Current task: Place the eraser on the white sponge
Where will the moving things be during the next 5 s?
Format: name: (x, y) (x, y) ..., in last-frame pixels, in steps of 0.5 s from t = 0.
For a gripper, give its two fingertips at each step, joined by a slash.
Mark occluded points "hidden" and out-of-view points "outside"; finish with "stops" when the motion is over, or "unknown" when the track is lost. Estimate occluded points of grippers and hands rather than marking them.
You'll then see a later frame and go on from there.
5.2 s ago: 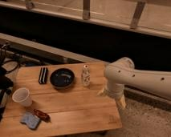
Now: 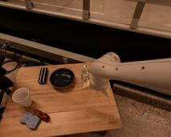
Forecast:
robot's right gripper: (86, 90)/(108, 96) (69, 75)/(94, 79) (66, 73)/(91, 77) (61, 66)/(85, 69) (45, 60)/(69, 62) (30, 56)/(54, 57) (30, 56)/(54, 58) (33, 62)/(55, 66) (35, 65)/(55, 68) (34, 66)/(54, 69) (34, 68)/(54, 71)

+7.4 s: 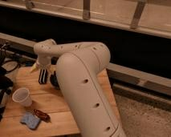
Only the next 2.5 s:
robot's right gripper: (32, 74)/(52, 75) (32, 75)/(52, 75) (31, 76)/(52, 76) (30, 75)/(51, 74) (26, 68)/(46, 67) (27, 68)/(48, 68)

